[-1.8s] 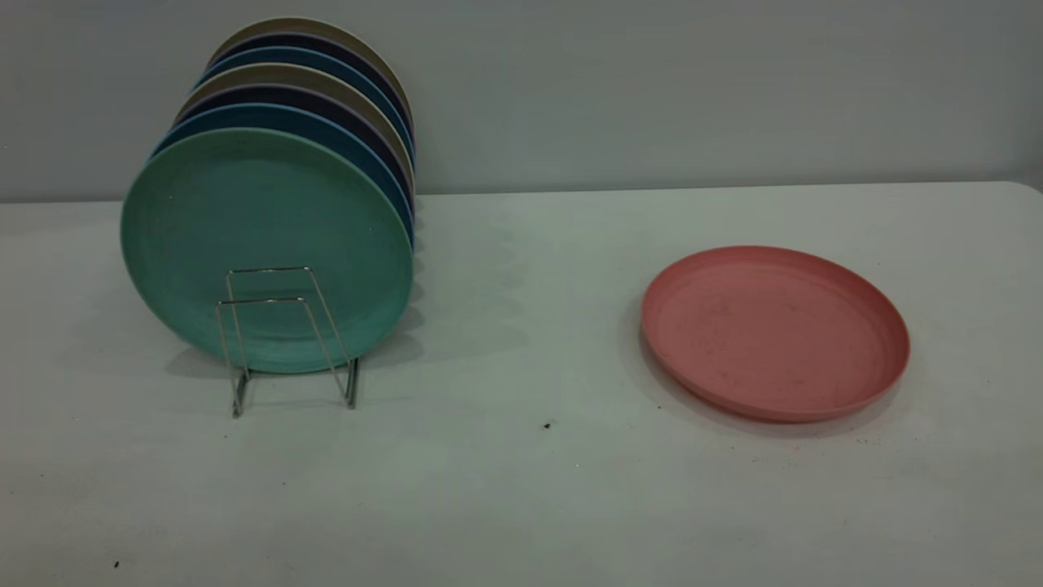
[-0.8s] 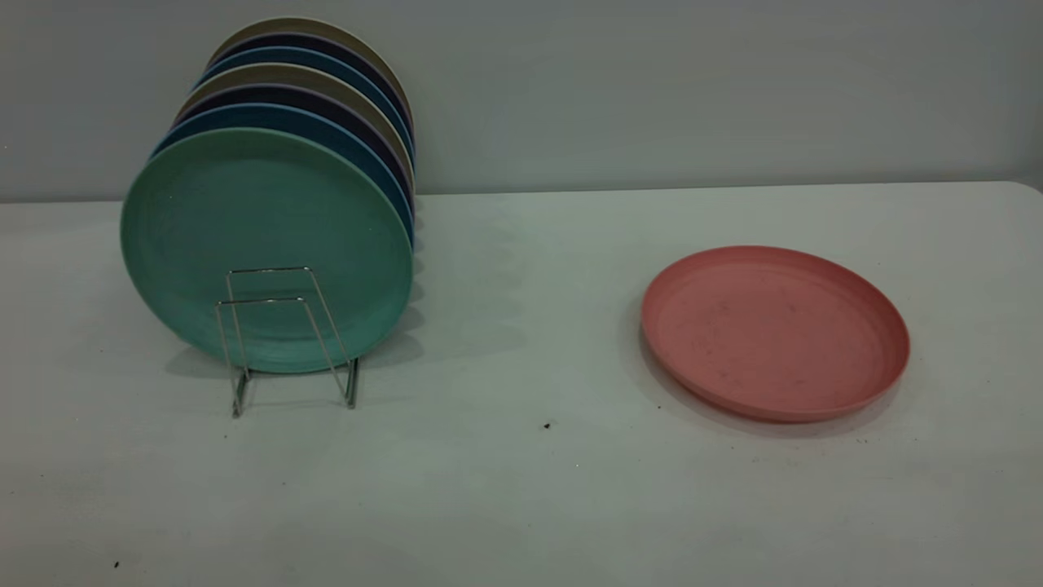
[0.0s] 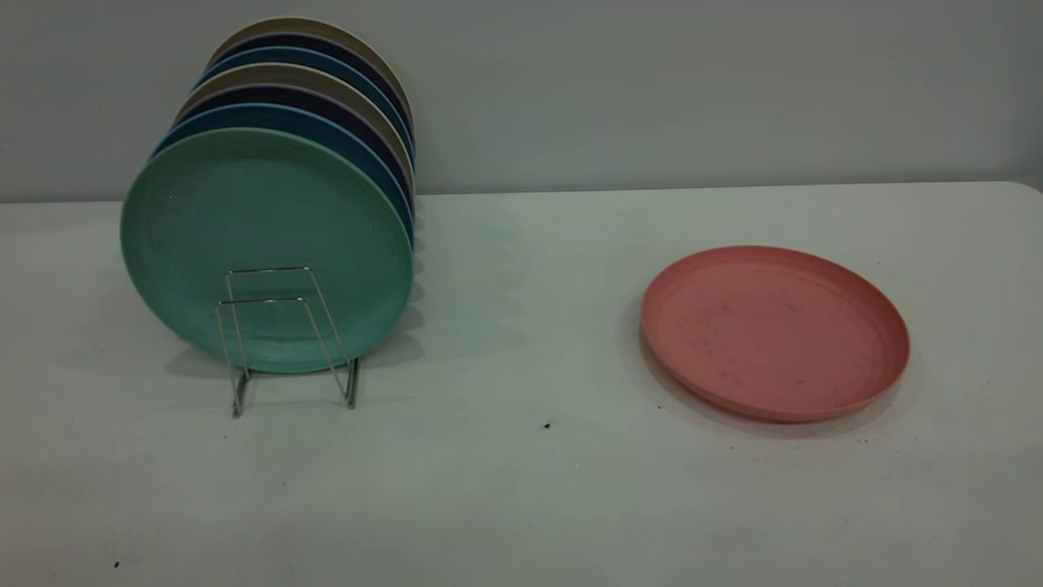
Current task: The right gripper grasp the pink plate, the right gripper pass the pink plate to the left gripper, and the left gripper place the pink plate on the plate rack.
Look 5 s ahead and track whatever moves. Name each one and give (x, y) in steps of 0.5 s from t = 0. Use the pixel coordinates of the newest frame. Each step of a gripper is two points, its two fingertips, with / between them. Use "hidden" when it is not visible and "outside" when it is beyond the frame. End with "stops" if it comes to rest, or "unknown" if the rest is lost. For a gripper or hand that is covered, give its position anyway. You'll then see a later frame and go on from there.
robot's left gripper: outside outside outside (25, 187)/(74, 151) (95, 196)/(132, 160) stops
robot's right gripper: outside outside outside (875, 159)/(916, 180) (890, 224)/(919, 250) (909, 316)/(938, 338) (896, 330)/(920, 350) (901, 326)/(926, 345) (884, 329)/(909, 345) (875, 340)/(893, 350) (874, 353)/(875, 354)

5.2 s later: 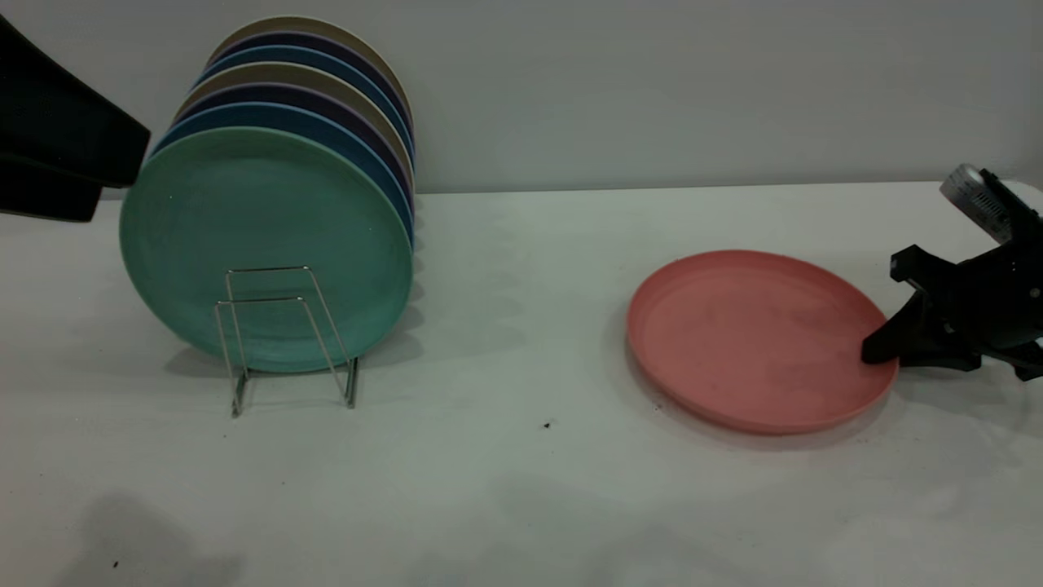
pink plate: (763, 341) (748, 325) (679, 306) (537, 346) (426, 346) (370, 350) (342, 379) (277, 371) (207, 227) (186, 154) (179, 118)
robot's left gripper: (97, 195)/(133, 158) (147, 203)/(183, 156) (268, 241)/(294, 184) (286, 289)/(313, 235) (285, 290)/(313, 237) (288, 285)/(296, 272) (284, 301)/(290, 293) (247, 292)/(254, 290) (253, 101)/(250, 113) outside outside/(222, 6)
robot's right gripper: (865, 354)/(866, 354) (853, 322)/(854, 323) (788, 303)/(788, 304) (650, 340)/(651, 341) (556, 320)/(557, 320) (519, 309)/(522, 312) (517, 283)/(545, 314) (708, 233)/(727, 275) (761, 266)/(777, 297) stops

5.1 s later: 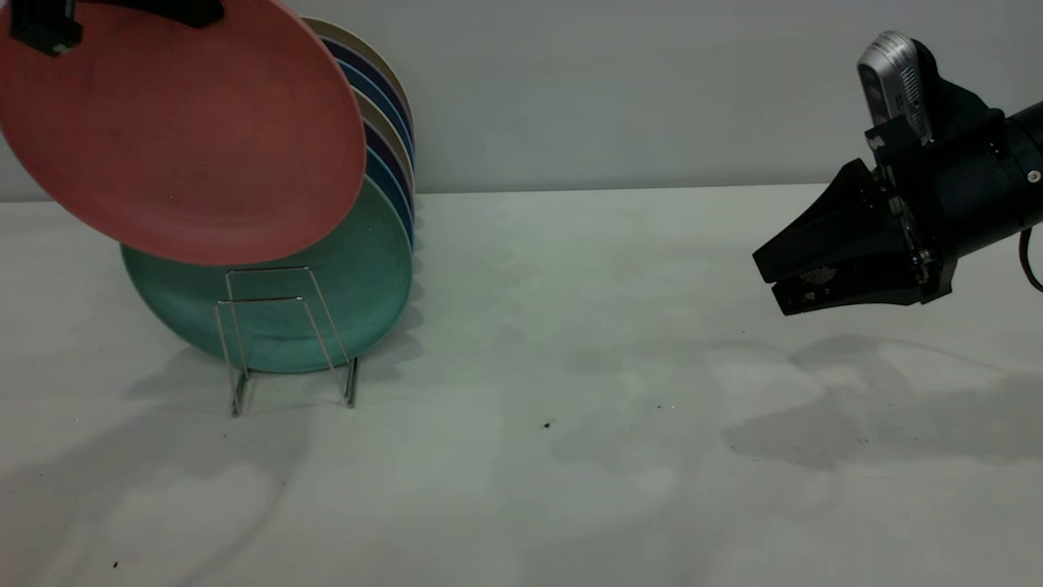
pink plate: (178, 109) (201, 170) (224, 232) (245, 281) (254, 282) stops
robot's left gripper: outside/(223, 8) (255, 105)/(254, 116) (265, 140)/(264, 151) (266, 122)/(262, 169) (244, 34)/(241, 96) outside outside outside outside outside outside
robot's right gripper: (762, 267)/(778, 297) (763, 268)/(778, 298) (763, 268)/(778, 298) (763, 268)/(778, 298) (763, 268)/(778, 298) (804, 265)/(832, 282) (1017, 122)/outside outside outside outside outside

